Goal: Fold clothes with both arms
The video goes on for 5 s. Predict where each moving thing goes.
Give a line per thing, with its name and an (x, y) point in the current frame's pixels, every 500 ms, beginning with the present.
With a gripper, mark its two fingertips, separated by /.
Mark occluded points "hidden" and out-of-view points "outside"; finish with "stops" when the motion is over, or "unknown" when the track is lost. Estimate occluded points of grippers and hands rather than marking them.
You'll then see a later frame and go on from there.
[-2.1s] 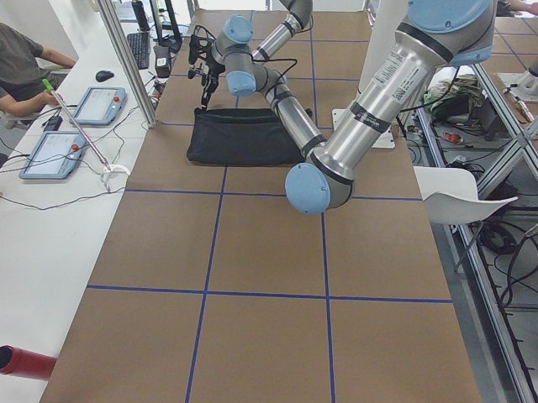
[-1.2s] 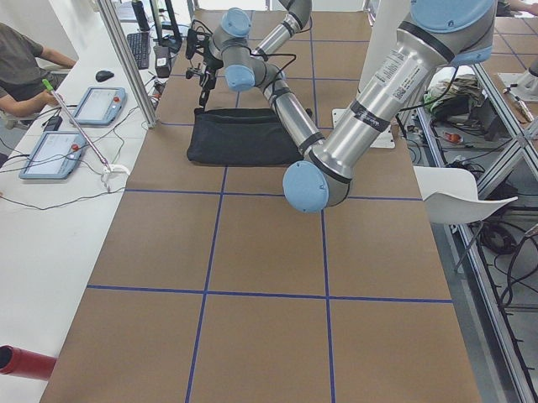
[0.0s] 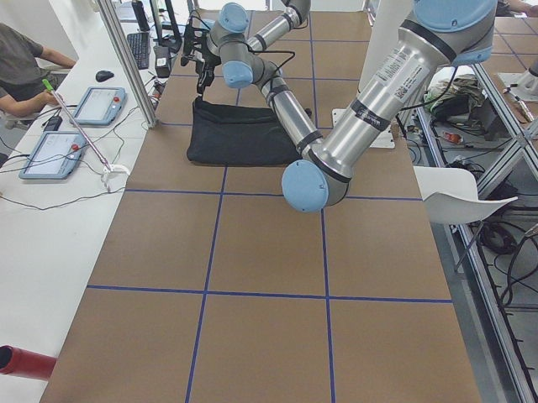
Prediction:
robot's left gripper: (203, 83)/(205, 60) (203, 83)/(205, 60) (203, 83)/(205, 60) (203, 83)/(205, 61) (203, 83)/(205, 60) (203, 83)/(205, 60) (206, 85)/(208, 62) (221, 108)/(221, 85) (232, 122)/(230, 100) stops
robot's right gripper: (200, 100)/(201, 100) (206, 99)/(206, 99) (204, 99)/(205, 98) (201, 99)/(204, 93) (206, 100)/(211, 93) (211, 101)/(214, 96) (209, 100)/(212, 95) (222, 97)/(226, 89) (252, 110)/(254, 97) (262, 116)/(262, 102) (262, 117)/(260, 103)

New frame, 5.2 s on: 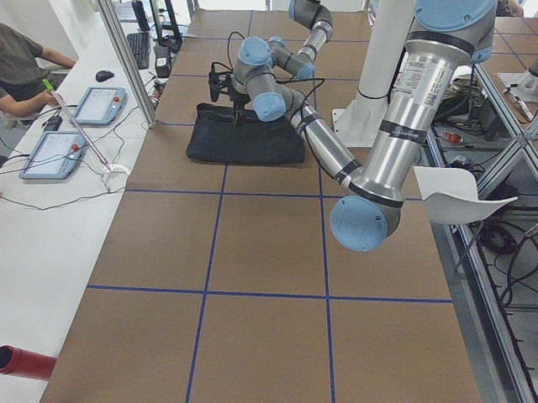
robot's right gripper: (261, 118)/(259, 104) (260, 123)/(258, 109) (257, 120)/(255, 106) (258, 106)/(255, 91) (263, 98)/(260, 84) (273, 109)/(268, 95) (282, 115)/(276, 101) (284, 118)/(278, 104) (283, 119)/(277, 105) (279, 115)/(273, 101) (272, 108)/(268, 94)

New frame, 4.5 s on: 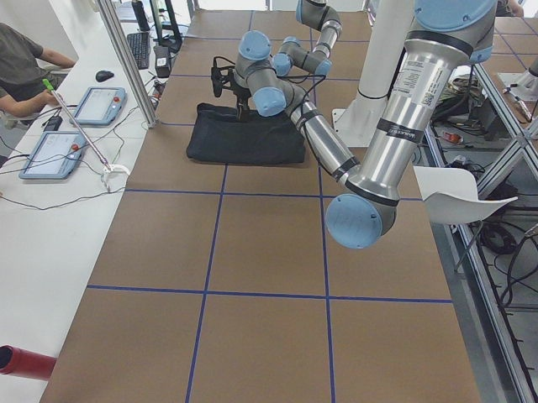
robot's right gripper: (278, 115)/(273, 101) (272, 107)/(267, 93) (274, 106)/(269, 92) (287, 112)/(281, 99) (291, 116)/(285, 102) (289, 114)/(283, 100) (283, 102)/(278, 88) (280, 90)/(275, 77) (270, 102)/(265, 89) (261, 118)/(256, 104) (258, 119)/(253, 105)

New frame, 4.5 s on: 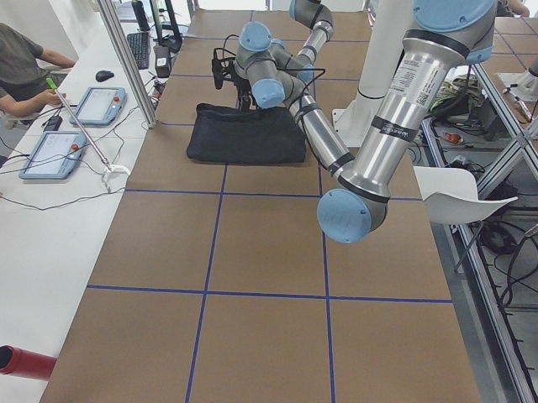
robot's right gripper: (260, 118)/(256, 105) (257, 118)/(252, 104) (252, 111)/(248, 97) (250, 98)/(246, 85) (243, 100)/(239, 86) (238, 113)/(234, 99) (241, 117)/(237, 103) (238, 114)/(233, 99) (233, 104)/(229, 90) (228, 88)/(224, 74) (219, 103)/(217, 89)

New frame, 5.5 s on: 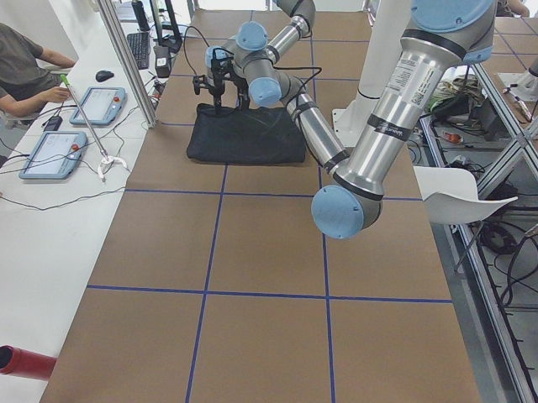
black folded garment: (248, 136) (245, 132) (242, 129) stops
robot's left gripper: (241, 108)/(237, 85) (241, 107)/(237, 84) (241, 107)/(238, 85) (241, 109)/(238, 86) (241, 106)/(238, 84) (252, 111)/(250, 90) (257, 128)/(255, 107) (262, 148)/(259, 128) (275, 155)/(273, 136) (283, 156)/(280, 138) (285, 157)/(282, 139)
robot's right gripper: (219, 113)/(217, 99) (224, 118)/(222, 103) (221, 110)/(219, 96) (220, 92)/(217, 78) (226, 77)/(222, 64) (242, 64)/(240, 54) (256, 57)/(256, 50) (267, 64)/(268, 62) (271, 68)/(274, 67) stops

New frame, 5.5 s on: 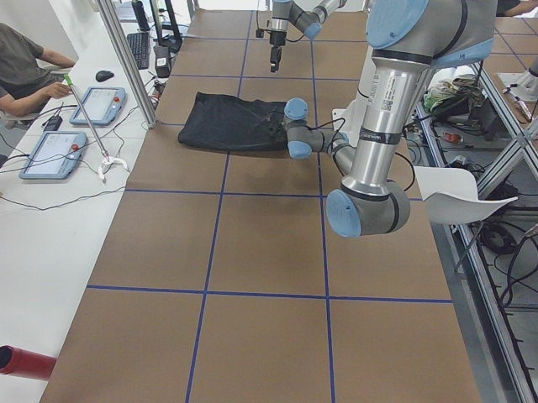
robot's right gripper: (274, 72)/(277, 71) (290, 95)/(294, 92) (301, 106)/(307, 100) (299, 115)/(305, 107) (297, 115)/(303, 108) (297, 117)/(302, 109) (297, 117)/(301, 112) (297, 116)/(298, 114) (296, 115)/(300, 110) (297, 115)/(303, 107) (298, 117)/(304, 108)

